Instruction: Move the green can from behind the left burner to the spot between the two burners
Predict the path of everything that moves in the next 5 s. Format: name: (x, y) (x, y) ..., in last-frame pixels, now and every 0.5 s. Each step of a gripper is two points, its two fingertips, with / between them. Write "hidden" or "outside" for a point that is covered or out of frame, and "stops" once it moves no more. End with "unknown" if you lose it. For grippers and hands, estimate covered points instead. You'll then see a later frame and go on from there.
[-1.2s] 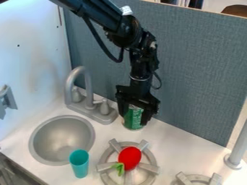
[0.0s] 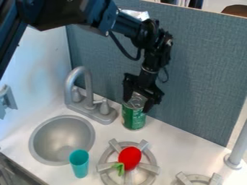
green can: (134, 113) (134, 113) (134, 113) (134, 113) (135, 118) (138, 122) (145, 125) (159, 132) (172, 141) (178, 147) (178, 150)
black robot gripper: (126, 102)/(145, 112) (128, 95)/(146, 107) (124, 96)/(141, 107) (122, 98)/(138, 108) (125, 108)/(143, 114) (129, 115)/(148, 118) (137, 118)/(156, 120) (152, 125)/(170, 127) (165, 132)/(184, 135) (171, 139)/(191, 142) (167, 134)/(188, 140)

